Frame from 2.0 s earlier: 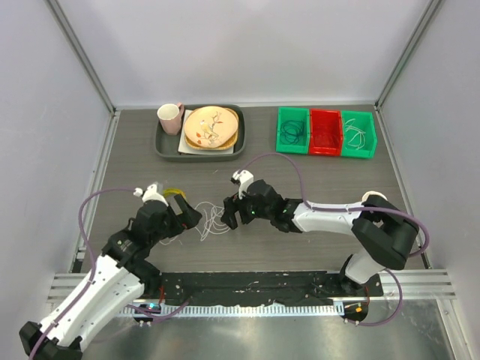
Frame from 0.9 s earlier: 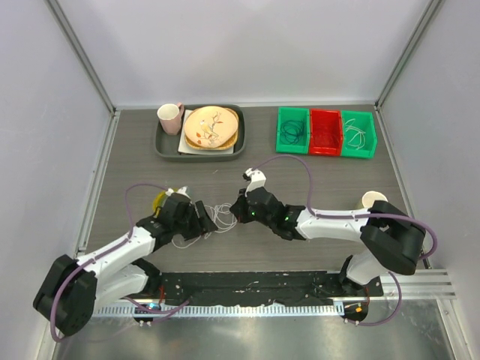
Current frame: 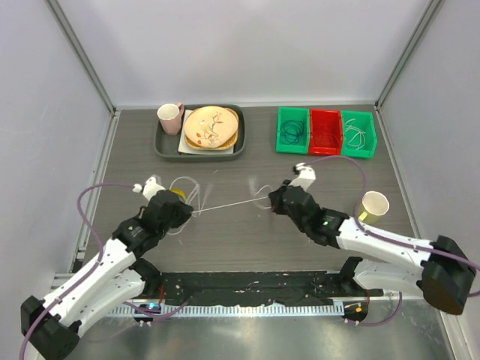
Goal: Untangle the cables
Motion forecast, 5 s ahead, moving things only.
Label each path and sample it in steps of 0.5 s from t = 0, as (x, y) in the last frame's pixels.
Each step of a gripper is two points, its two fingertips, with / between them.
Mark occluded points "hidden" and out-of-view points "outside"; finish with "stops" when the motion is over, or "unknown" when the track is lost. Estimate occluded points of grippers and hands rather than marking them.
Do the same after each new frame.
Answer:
short white cable: (187, 201) (161, 211) (166, 210) (229, 228) (253, 229) (256, 228) (257, 220) (253, 222) (245, 226) (241, 223) (249, 217)
long white cable: (227, 200) (241, 212) (258, 188) (283, 192) (283, 179) (283, 169) (276, 157) (251, 179) (220, 205) (206, 205) (206, 215)
robot's left gripper: (189, 208)/(190, 208) (161, 219)/(161, 219) (163, 218)/(165, 216) (183, 215)/(206, 206) (244, 209)/(265, 218) (284, 193)/(284, 193) (282, 136)/(282, 136) (239, 153)/(240, 153) (188, 177)/(189, 177) (180, 192)/(180, 192) (175, 210)/(175, 209)
robot's right gripper: (272, 194)/(273, 195) (310, 201)/(311, 201) (347, 158)/(348, 158) (335, 122)/(336, 122) (303, 105)/(303, 105) (310, 101)/(311, 101) (304, 143)/(305, 143) (267, 165)/(270, 164) (261, 208)/(276, 204) (244, 243)/(250, 236) (259, 212)/(259, 212)

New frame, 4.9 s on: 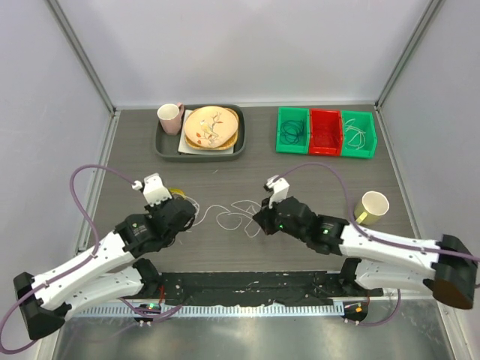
short white cable: (246, 218) (273, 215) (272, 222) (267, 221) (264, 220) (266, 211) (282, 189) (315, 136) (347, 110) (355, 122) (355, 126)
robot's left gripper: (175, 207)/(176, 206) (175, 215)/(175, 214) (181, 215)/(182, 215) (185, 216)/(185, 216) (187, 216)/(187, 216) stops
robot's right gripper: (255, 217)/(255, 217) (283, 196)/(283, 196) (274, 208)/(290, 206) (277, 212)/(300, 212) (267, 219)/(285, 216) (270, 216)/(274, 215) (280, 191)/(281, 191) (351, 88)/(351, 88) (381, 63)/(382, 64) (397, 77)/(397, 77) (377, 101)/(378, 101)

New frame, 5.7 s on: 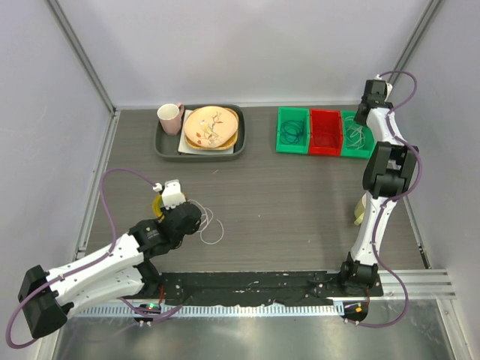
long white cable: (204, 221) (205, 221) (211, 219) (233, 216) (256, 216) (256, 217) (256, 221) (256, 217) (269, 163) (333, 80) (347, 73)
robot's left gripper: (189, 214)/(189, 214) (189, 214)/(189, 214) (199, 213)/(200, 213) (241, 197)/(241, 197) (234, 219)/(252, 220) (203, 216)/(227, 214) (184, 229)/(208, 225) (183, 230)/(208, 226) (184, 227)/(208, 222) (185, 223)/(210, 218) (186, 218)/(211, 213)
robot's right gripper: (363, 124)/(364, 124) (360, 123)/(368, 125) (349, 102)/(372, 109) (305, 128)/(327, 131) (275, 157)/(298, 157) (258, 186)/(282, 182) (255, 219)/(276, 211) (266, 210)/(267, 210) (296, 130)/(296, 130) (380, 50)/(381, 50) (399, 40)/(400, 41)

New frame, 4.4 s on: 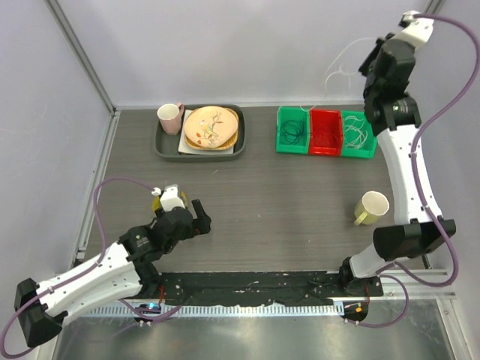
long white cable: (331, 81) (346, 74) (265, 104) (256, 127) (327, 81) (339, 93) (349, 108) (357, 121) (357, 126) (358, 131) (358, 135)
robot's left gripper: (185, 223)/(209, 218) (186, 218)/(211, 213) (185, 218)/(210, 213) (176, 220)/(200, 212) (175, 221)/(199, 214) (179, 221)/(204, 215) (185, 217)/(211, 211) stops
robot's right gripper: (377, 53)/(378, 53) (400, 41)/(400, 42) (272, 79)/(272, 79) (265, 89)/(266, 89) (357, 45)/(358, 45) (408, 37)/(408, 37) (407, 55)/(407, 55) (379, 99)/(379, 99) (380, 122)/(380, 122) (396, 127)/(396, 127) (368, 133)/(369, 134)

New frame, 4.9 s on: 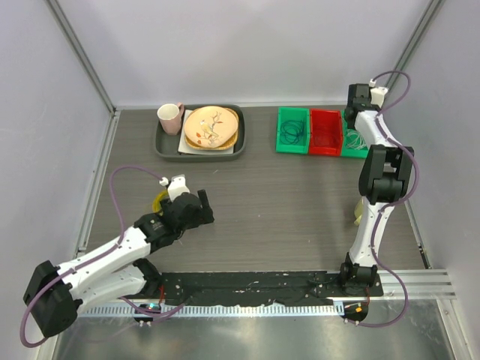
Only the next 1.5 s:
robot's right gripper: (370, 132)/(371, 132) (361, 132)/(367, 134) (357, 110)/(382, 120) (321, 184)/(345, 195)

